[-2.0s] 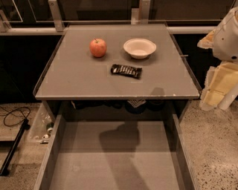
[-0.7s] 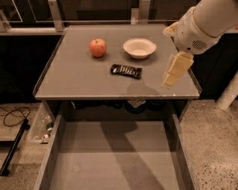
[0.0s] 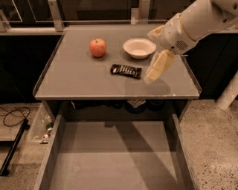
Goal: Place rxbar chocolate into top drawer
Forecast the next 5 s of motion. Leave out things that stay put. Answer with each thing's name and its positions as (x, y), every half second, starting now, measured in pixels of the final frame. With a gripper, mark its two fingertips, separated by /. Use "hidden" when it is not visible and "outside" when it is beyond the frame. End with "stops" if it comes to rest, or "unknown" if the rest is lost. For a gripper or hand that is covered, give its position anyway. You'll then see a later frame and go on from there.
robot gripper: (147, 81)/(148, 35) (143, 80)/(144, 39) (142, 81)/(146, 43) (141, 82)/(149, 49) (138, 81)/(148, 51) (135, 80)/(147, 52) (132, 82)/(146, 55) (126, 83)/(140, 56) (125, 82)/(136, 58) (125, 79)/(134, 61) (126, 77)/(132, 64)

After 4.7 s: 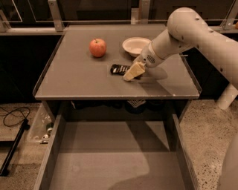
black chocolate bar: (126, 71) (127, 71) (127, 71) (128, 71) (131, 71) (141, 70) (155, 79) (164, 96) (162, 118) (158, 131) (149, 136)
robot gripper: (125, 79)/(133, 62) (127, 76)/(132, 65) (128, 75)/(132, 66) (129, 75)/(132, 66) (132, 75)/(135, 65) (143, 74)/(147, 63) (156, 85)/(161, 72) (165, 103)/(170, 89) (164, 125)/(168, 112) (159, 137)/(164, 125) (151, 141)/(156, 129)

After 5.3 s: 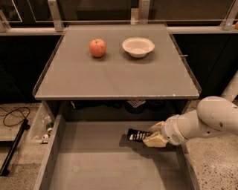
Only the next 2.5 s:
black chocolate bar: (142, 136) (134, 137) (131, 139) (130, 141) (129, 143) (129, 145)
robot gripper: (144, 141)/(149, 130) (136, 142)/(141, 131) (133, 144)/(138, 133) (131, 146)/(137, 134) (130, 148)/(136, 134) (128, 151)/(136, 134)

